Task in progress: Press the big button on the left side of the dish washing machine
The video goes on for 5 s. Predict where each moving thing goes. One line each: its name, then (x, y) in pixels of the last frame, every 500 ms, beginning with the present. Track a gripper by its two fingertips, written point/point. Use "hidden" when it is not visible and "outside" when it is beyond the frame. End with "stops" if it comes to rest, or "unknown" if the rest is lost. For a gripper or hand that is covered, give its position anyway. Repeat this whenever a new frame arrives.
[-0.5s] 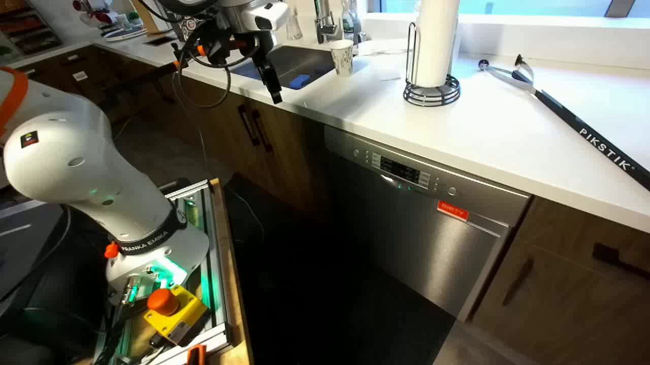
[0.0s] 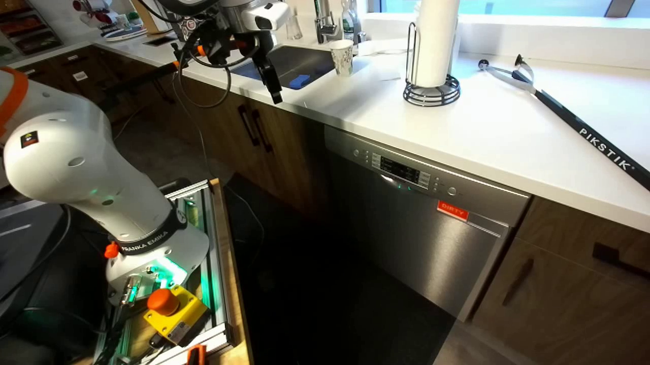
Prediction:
gripper: (279, 102)/(268, 86) (306, 110)/(284, 100) (340, 125)/(309, 123) (346, 133)/(315, 131) (346, 148)/(321, 142) (354, 152)/(346, 150) (355, 156)/(354, 156) (361, 160)/(361, 160) (364, 158)/(364, 158) stops

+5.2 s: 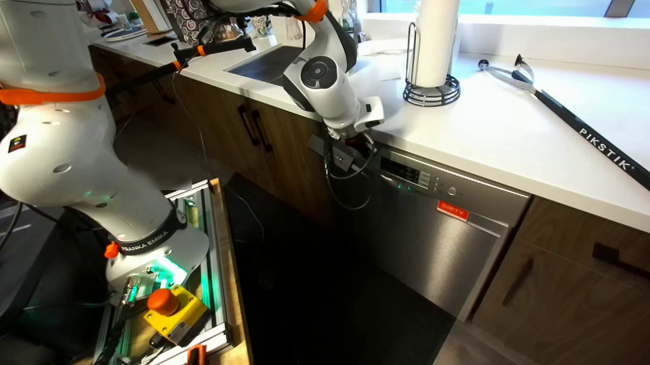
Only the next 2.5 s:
gripper: (366, 156)/(366, 156) (366, 155)/(366, 155) (364, 157)/(364, 157) (342, 175)/(342, 174) (342, 165)/(338, 164) (365, 135)/(348, 125)

